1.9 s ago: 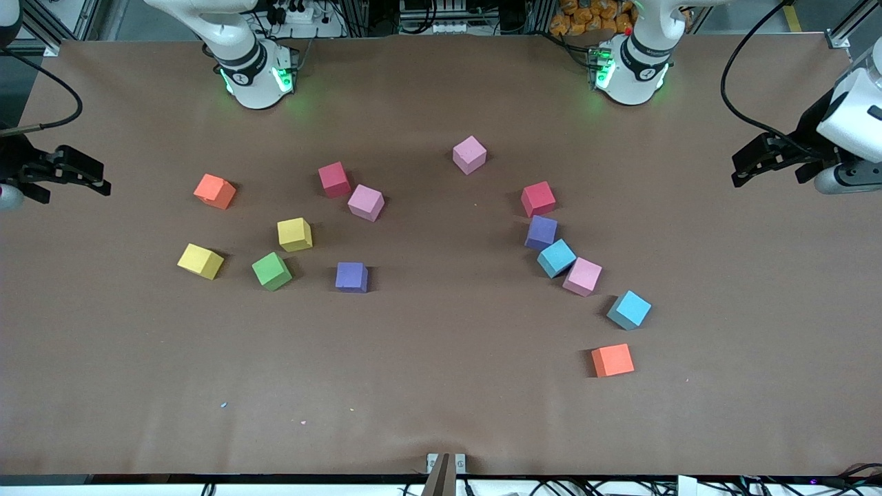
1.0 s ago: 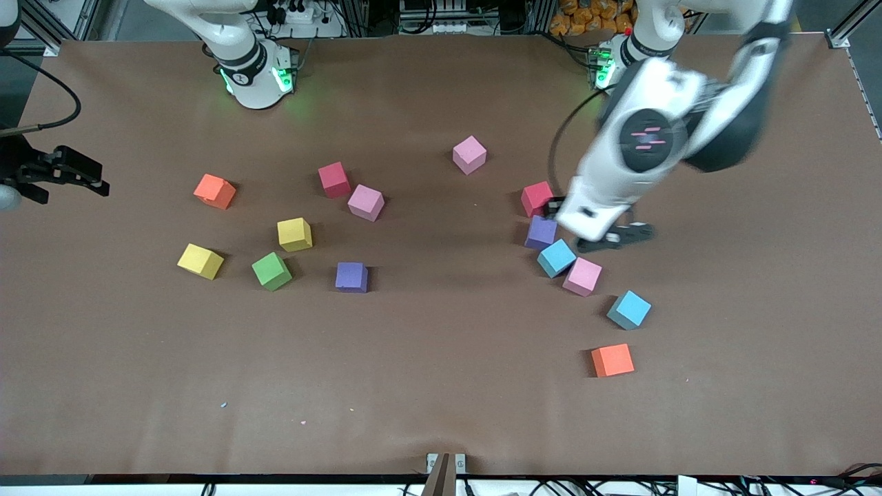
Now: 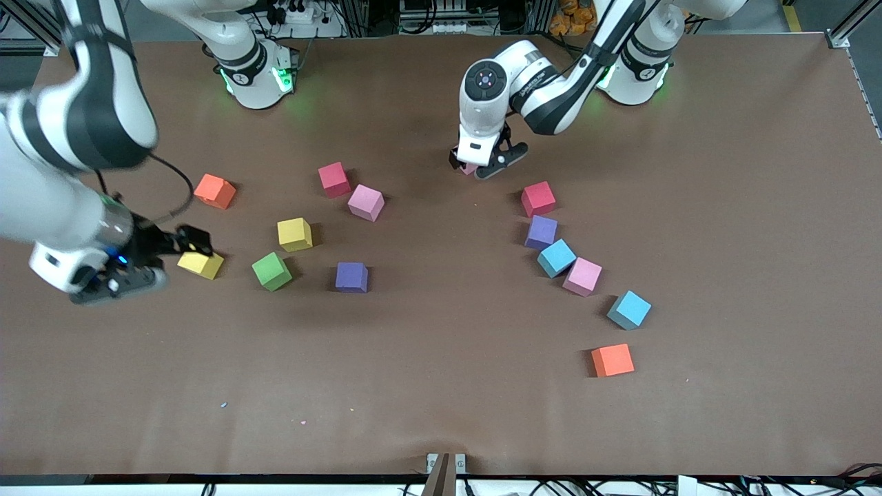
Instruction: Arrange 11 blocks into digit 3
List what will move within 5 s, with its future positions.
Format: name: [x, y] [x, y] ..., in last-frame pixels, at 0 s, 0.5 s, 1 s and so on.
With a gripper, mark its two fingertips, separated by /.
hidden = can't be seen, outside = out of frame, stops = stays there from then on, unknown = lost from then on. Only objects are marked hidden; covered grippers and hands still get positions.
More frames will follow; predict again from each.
pink cube: [470, 154] [470, 154] [470, 154] [469, 154] [454, 151] [444, 151] [442, 157] [439, 162] stops
pink cube: [365, 203] [365, 203] [365, 203] [365, 203] [365, 203] [361, 203] [349, 205] [334, 210] [310, 220] [285, 227] [297, 224]
robot's left gripper: [463, 166]/[492, 148] [462, 163]/[487, 143] [460, 163]/[485, 143] [459, 163]/[477, 148] [445, 155]/[465, 148] [432, 154]/[454, 151] [430, 157]/[451, 155] [427, 158]/[448, 157] [419, 161]/[452, 159] [425, 165]/[460, 161] [477, 196]/[513, 186]
robot's right gripper: [166, 268]/[212, 256] [237, 271]/[277, 256] [278, 245]/[318, 237] [326, 210]/[362, 215] [343, 192]/[375, 202] [352, 194]/[380, 204] [346, 197]/[368, 202] [318, 201]/[342, 200] [298, 212]/[322, 203] [268, 235]/[289, 217] [277, 240]/[290, 216]

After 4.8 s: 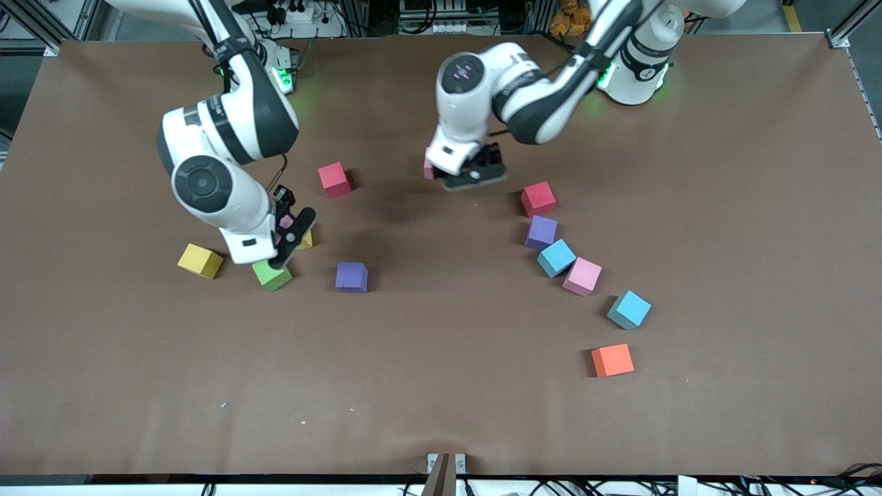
pink cube: [281, 223] [320, 226] [363, 196] [369, 191] [360, 182] [347, 171] [336, 168] [337, 163] [336, 159] [336, 172] [358, 168]
red cube: [537, 198] [537, 198] hidden [537, 198] [537, 198] [537, 199] [527, 197] [503, 188] [482, 182] [472, 176] [467, 173]
robot's left gripper: [448, 181]/[484, 173] [501, 205]/[537, 197] [519, 205]/[554, 197] [533, 208]/[566, 197] [528, 210]/[560, 197] [531, 210]/[550, 201] [523, 207]/[538, 194] [504, 199]/[513, 182] [483, 193]/[488, 174] [473, 185]/[477, 167] [471, 184]/[473, 165]
robot's right gripper: [270, 239]/[286, 216] [304, 239]/[309, 213] [362, 209]/[359, 184] [366, 207]/[363, 182] [359, 197]/[356, 172] [340, 183]/[340, 156] [325, 186]/[328, 159] [337, 173]/[339, 147] [329, 169]/[335, 144] [320, 190]/[327, 166] [350, 180]/[353, 158]

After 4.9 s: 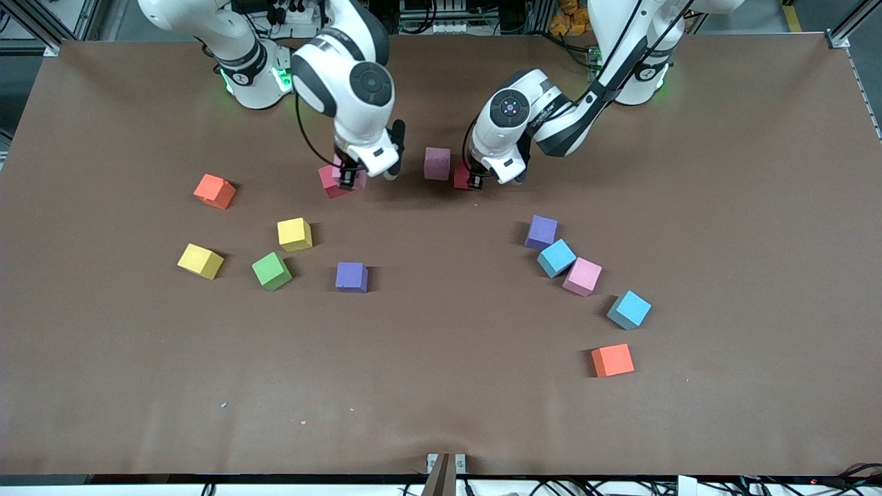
pink cube: [350, 172] [381, 154] [378, 153] [376, 151] [376, 149] [379, 148] [386, 148] [396, 147] [401, 150] [406, 153] [411, 155]
robot's left gripper: [471, 184]/[474, 165] [469, 182]/[470, 163] [469, 179]/[470, 161] [470, 179]/[471, 160] [467, 175]/[468, 156] [467, 175]/[467, 156] [468, 183]/[469, 151] [469, 180]/[470, 147] [493, 209]/[496, 175] [514, 234]/[521, 200] [522, 242]/[529, 208]
robot's right gripper: [343, 184]/[346, 161] [378, 164]/[381, 144] [379, 161]/[381, 141] [370, 160]/[373, 141] [368, 160]/[372, 140] [371, 158]/[375, 139] [379, 160]/[382, 141] [389, 158]/[392, 139] [394, 160]/[396, 141] [399, 164]/[402, 145] [404, 164]/[407, 145]

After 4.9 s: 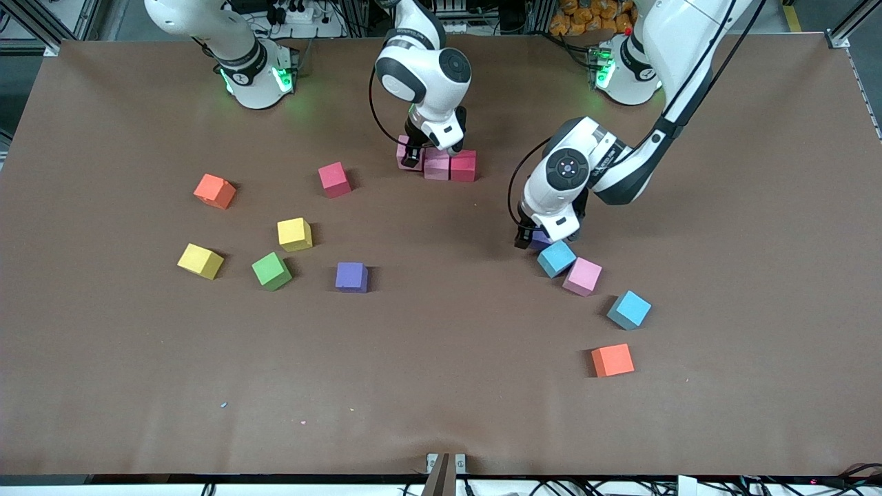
robot's left gripper: [519, 240]/[527, 206] [527, 247]/[534, 213] [531, 250]/[538, 216] [534, 251]/[540, 217] [538, 253]/[544, 220] [538, 249]/[542, 227] [534, 252]/[537, 230] [529, 256]/[533, 235] stops
robot's right gripper: [405, 164]/[407, 145] [404, 165]/[407, 146] [406, 167]/[408, 149] [407, 169]/[410, 151] [409, 171]/[412, 149] [407, 163]/[412, 133] [378, 191]/[394, 160] [314, 252]/[347, 229] [311, 281]/[349, 273] [321, 285]/[358, 285] [330, 283]/[366, 284]

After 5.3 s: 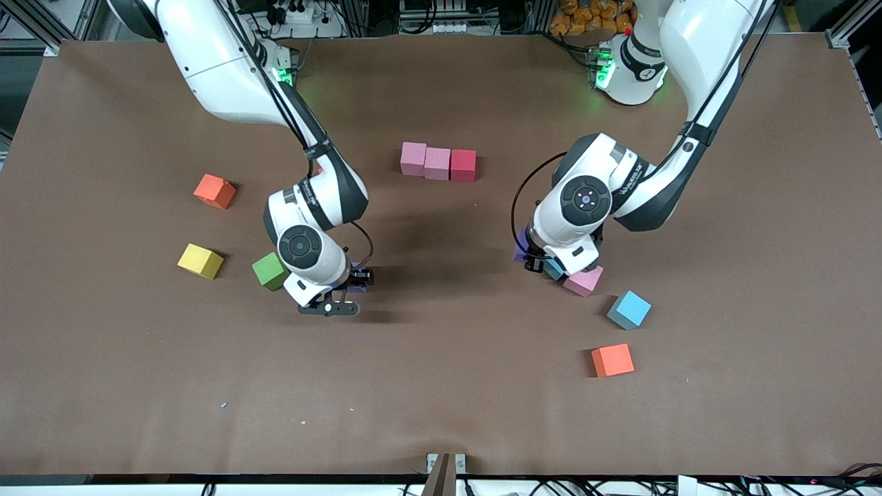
purple cube: [351, 277] [356, 270] [381, 232] [407, 194] [411, 180] stops
robot's right gripper: [333, 283]/[364, 284] [346, 273]/[368, 273] [388, 223]/[408, 223] [402, 193]/[421, 193] [399, 185]/[418, 185] [400, 186]/[419, 186] [399, 186]/[419, 185] [393, 185]/[427, 185] [348, 219]/[384, 220] [267, 269]/[304, 260] [247, 286]/[281, 269]

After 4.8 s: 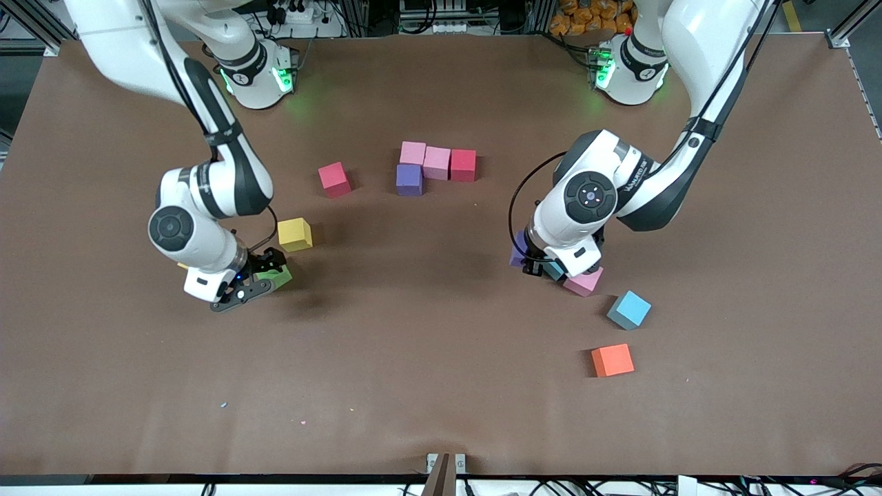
green cube: [271, 270] [271, 270] [271, 270] [273, 269] [325, 254] [384, 231] [403, 213] [409, 204] stops
robot's right gripper: [242, 285]/[278, 270] [259, 284]/[292, 266] [257, 284]/[290, 266] [261, 284]/[284, 269] [308, 271]/[329, 261] [370, 234]/[392, 233] [394, 215]/[415, 216] [398, 205]/[419, 207] stops

